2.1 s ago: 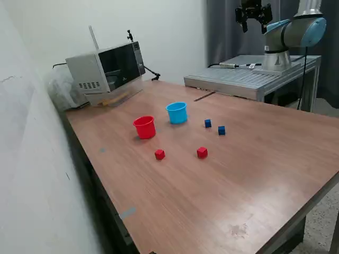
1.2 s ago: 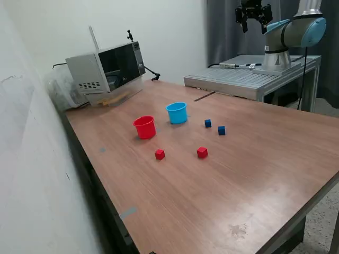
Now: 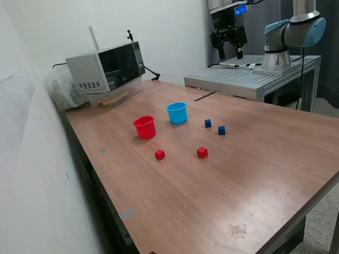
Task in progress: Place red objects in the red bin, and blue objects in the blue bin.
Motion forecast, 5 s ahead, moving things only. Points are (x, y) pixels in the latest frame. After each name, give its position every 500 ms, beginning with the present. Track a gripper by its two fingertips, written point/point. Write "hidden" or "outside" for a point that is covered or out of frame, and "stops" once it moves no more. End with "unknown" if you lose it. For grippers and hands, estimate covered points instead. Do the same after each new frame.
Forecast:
blue cube: (208, 123) (208, 123) (208, 123) (208, 123) (208, 123) (208, 123) (208, 123) (207, 122) (199, 115) (181, 98) (176, 96)
gripper: (224, 59)/(240, 58) (217, 80)/(228, 83) (220, 96)/(228, 103) (214, 104)/(219, 111) (210, 114)/(214, 122) (207, 116)/(211, 124) (207, 116)/(212, 125) (210, 124)/(210, 124) (198, 113)/(198, 113) (182, 97)/(182, 97) (178, 97)/(178, 97)

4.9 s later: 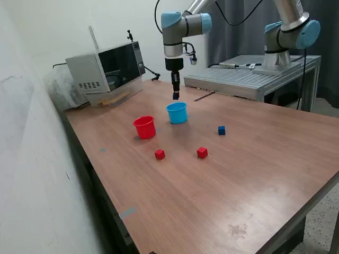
blue cube: (221, 130) (221, 130) (221, 130) (221, 130) (221, 130) (221, 130) (221, 130) (221, 130) (216, 126) (200, 105) (179, 88)
gripper: (177, 96)/(177, 96) (179, 90)/(181, 98) (199, 85)/(210, 91) (221, 95)/(233, 100) (226, 111)/(234, 120) (218, 119)/(224, 129) (222, 121)/(229, 131) (224, 127)/(227, 131) (224, 131)/(224, 131) (203, 104)/(203, 104) (177, 86)/(177, 86)

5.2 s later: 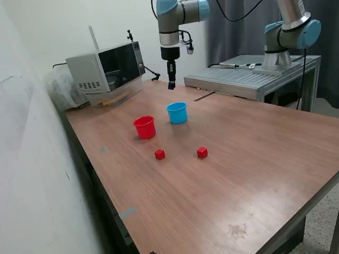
blue cube: (171, 86) (178, 99) hidden hidden hidden hidden hidden hidden hidden hidden hidden
red cube: (202, 152) (202, 152) (202, 152) (202, 152) (202, 152) (202, 152) (202, 152) (202, 152) (196, 145) (187, 135) hidden
gripper: (174, 87)/(174, 87) (180, 99)/(180, 99) (175, 93)/(177, 103) (181, 91)/(191, 98) (192, 102)/(208, 106) (194, 132)/(213, 138) (193, 145)/(212, 152) (194, 147)/(213, 154) (202, 152)/(202, 152) (171, 122)/(171, 122) (143, 106)/(143, 106)

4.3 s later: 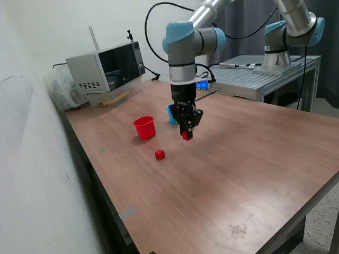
red cube: (159, 155) (159, 155) (159, 155) (159, 155) (159, 155) (159, 155) (159, 155) (159, 155) (159, 155) (159, 154) (148, 132)
gripper: (188, 137)/(188, 137) (150, 109)/(150, 109) (140, 108)/(140, 108) (141, 113)/(141, 113) (140, 107)/(149, 114) (151, 124)/(168, 129) (155, 147)/(172, 153) (153, 149)/(169, 156) (152, 149)/(169, 156) (160, 156)/(160, 156) (149, 134)/(149, 134)

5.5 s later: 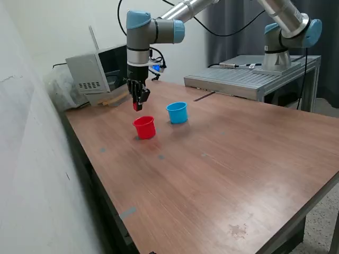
gripper: (138, 108)/(138, 108) (141, 110)/(141, 110) (138, 108)/(147, 116) (157, 90)/(167, 96) (195, 57)/(207, 61) (225, 34)/(241, 36) (246, 18)/(264, 18) stops

